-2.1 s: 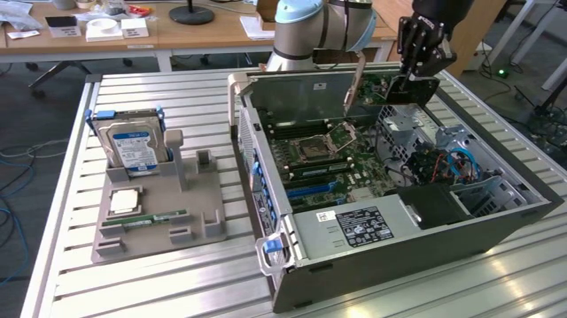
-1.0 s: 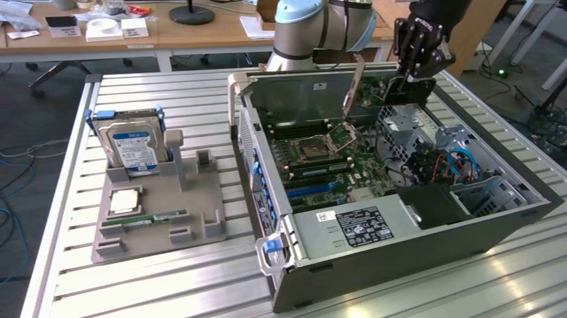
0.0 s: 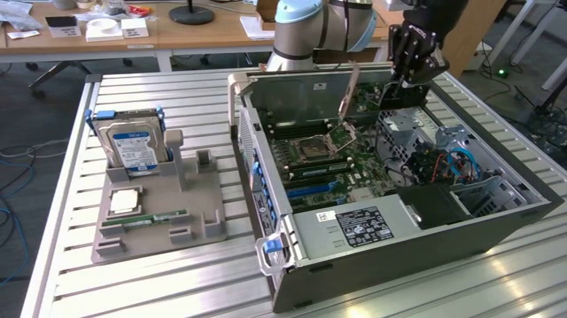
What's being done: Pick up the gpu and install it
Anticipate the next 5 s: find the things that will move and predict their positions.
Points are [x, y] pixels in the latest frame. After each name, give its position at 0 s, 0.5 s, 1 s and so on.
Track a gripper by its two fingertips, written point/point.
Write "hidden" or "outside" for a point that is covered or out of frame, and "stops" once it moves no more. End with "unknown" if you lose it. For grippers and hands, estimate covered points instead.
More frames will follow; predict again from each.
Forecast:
graphics card with metal bracket: [383, 96] [379, 99] [376, 101] [373, 103] [369, 105] [366, 108] [362, 111] [360, 113] [358, 115] [356, 118] [354, 120]
gripper: [392, 89]/[396, 95] [389, 91]/[393, 97] [384, 93]/[389, 99] [381, 95]/[385, 101] [378, 96]/[382, 102] [374, 98]/[378, 104] [371, 103]/[375, 108] [368, 107]/[372, 113] [365, 111]/[369, 116] stops

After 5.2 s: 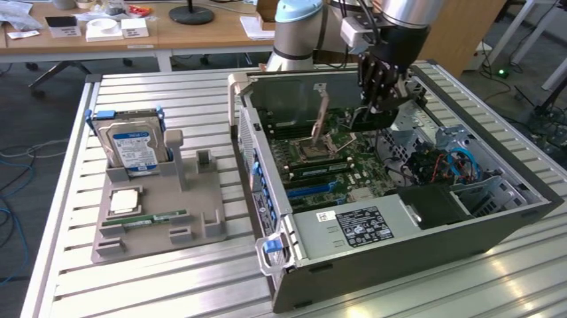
graphics card with metal bracket: [353, 121] [351, 123] [349, 126] [346, 128] [343, 131] [341, 134] [337, 137] [335, 139] [334, 141] [332, 142] [330, 144]
gripper: [363, 113]/[366, 118] [360, 115]/[364, 121] [358, 118]/[362, 124] [356, 120]/[360, 126] [353, 123]/[357, 129] [351, 126]/[354, 132] [347, 129]/[351, 135] [345, 131]/[348, 137] [343, 132]/[346, 138] stops

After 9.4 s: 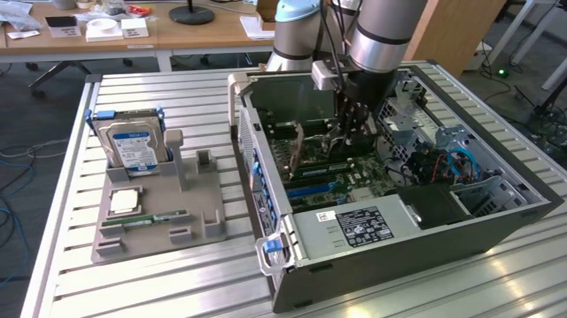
graphics card with metal bracket: [329, 149] [329, 152] [330, 154] [330, 156] [330, 158] [329, 159] [327, 160] [326, 161] [325, 162] stops
gripper: [340, 142]/[343, 148] [340, 144]/[344, 150] [341, 146]/[344, 152] [341, 147]/[345, 154] [342, 150]/[345, 156] [340, 151]/[344, 157] [338, 151]/[341, 158] [337, 152]/[340, 159] [336, 154]/[339, 160] stops

